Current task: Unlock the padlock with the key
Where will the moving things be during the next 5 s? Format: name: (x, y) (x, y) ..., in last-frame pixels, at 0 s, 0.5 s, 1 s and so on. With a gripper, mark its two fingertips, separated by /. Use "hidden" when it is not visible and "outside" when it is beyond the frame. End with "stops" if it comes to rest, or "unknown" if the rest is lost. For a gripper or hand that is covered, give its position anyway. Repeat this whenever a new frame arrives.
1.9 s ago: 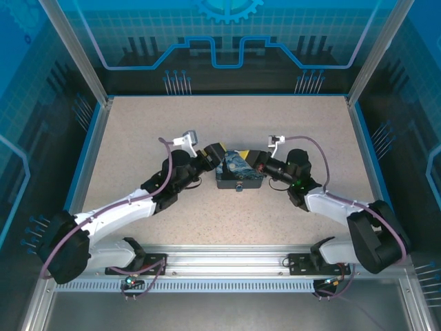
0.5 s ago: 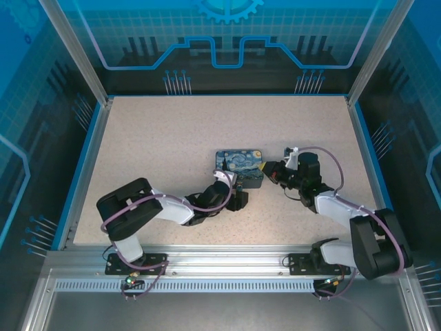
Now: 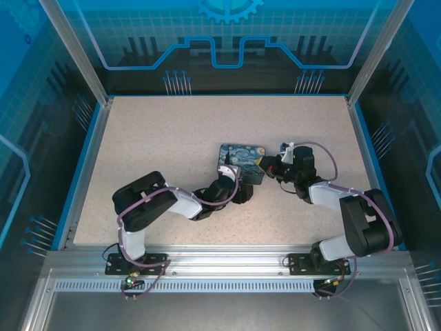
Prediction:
robot's left gripper: (236, 184)/(250, 187) (241, 180)/(253, 181) (242, 179)/(253, 180) (243, 180)/(252, 180) (246, 179)/(253, 179) (248, 178)/(255, 176) (248, 178)/(255, 177) (250, 178)/(257, 176) (251, 181)/(258, 179) (251, 179)/(257, 177) (250, 178)/(255, 175)

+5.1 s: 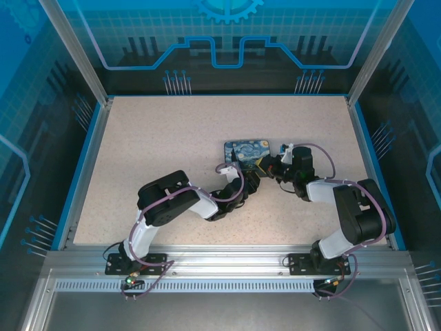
small silver key: (254, 161) (254, 161) (259, 164) (262, 168) (258, 174) (254, 179) stops
robot's left gripper: (250, 178)/(255, 176) (251, 177)/(252, 176) (247, 178)/(248, 177) (241, 177)/(242, 176) (242, 178)/(242, 177) (242, 174)/(242, 174) stops
robot's right gripper: (257, 163)/(257, 163) (257, 163)/(257, 163) (261, 158)/(261, 158) (268, 175)/(268, 175) (261, 186)/(261, 186) (257, 183)/(257, 183) (256, 182)/(256, 182) (257, 178)/(257, 178) stops

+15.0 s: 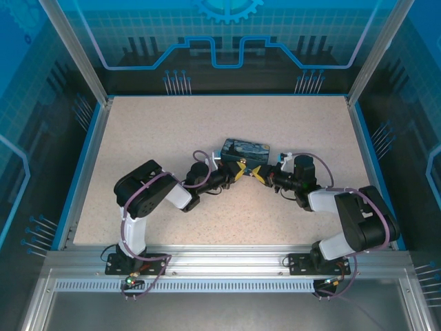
robot's left gripper: (244, 168)/(245, 168) (244, 169)/(245, 168) (243, 167)/(244, 166) (242, 171)/(242, 170) (242, 176)/(243, 175) stops
robot's right gripper: (254, 171)/(254, 172) (251, 171)/(251, 171) (249, 168)/(249, 168) (247, 172)/(247, 172) (245, 173)/(248, 179) (247, 179)/(256, 186) (245, 186)/(254, 184) (246, 187)/(255, 182) (247, 186)/(252, 181) (249, 183)/(253, 180) (248, 183)/(251, 181)

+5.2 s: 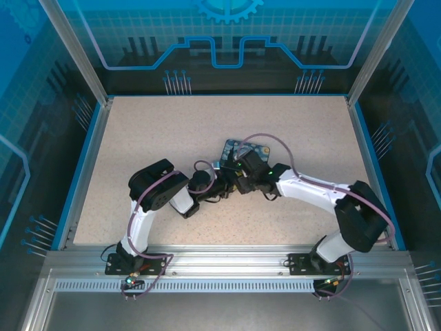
robot's left gripper: (242, 179)/(242, 178) (236, 187)/(239, 180) (230, 188)/(233, 181) (226, 182)/(231, 176) (210, 159)/(227, 151) (200, 156)/(220, 150) (198, 159)/(219, 153) (201, 158)/(222, 152) (203, 157)/(224, 151) (204, 155)/(226, 148) (210, 153)/(233, 149)
robot's right gripper: (241, 182)/(254, 175) (240, 176)/(254, 174) (239, 184)/(252, 182) (243, 184)/(257, 182) (235, 202)/(248, 199) (245, 179)/(258, 180) (247, 178)/(257, 179) (245, 182)/(253, 183) (240, 179)/(247, 180) (244, 179)/(244, 179) (256, 182)/(257, 182)

